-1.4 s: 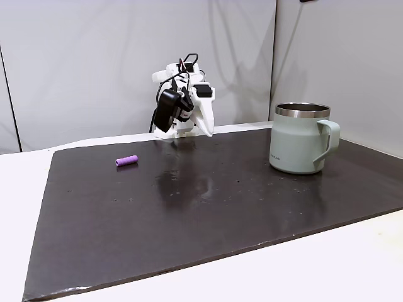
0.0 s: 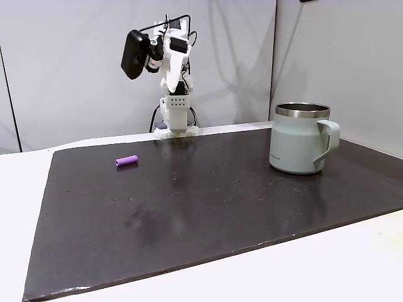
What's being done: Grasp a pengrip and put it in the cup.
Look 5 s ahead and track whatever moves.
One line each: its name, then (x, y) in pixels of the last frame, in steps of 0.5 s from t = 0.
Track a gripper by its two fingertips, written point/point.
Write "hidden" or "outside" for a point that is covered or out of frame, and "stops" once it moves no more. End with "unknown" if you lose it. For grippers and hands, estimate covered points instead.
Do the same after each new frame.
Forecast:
purple pen grip: (127, 160) (127, 160) (127, 160) (127, 160) (127, 160) (126, 160) (141, 141) (166, 109) (217, 99) (268, 89) (299, 82)
white robot gripper: (173, 92)/(171, 90) (137, 101)/(136, 99) (122, 121)/(119, 118) (120, 147)/(115, 142) (126, 169)/(118, 160) (126, 165)/(122, 160) (141, 144)/(139, 140) (166, 111)/(165, 108) (218, 100)/(215, 99) (270, 90)/(265, 90) (301, 83)/(295, 85)

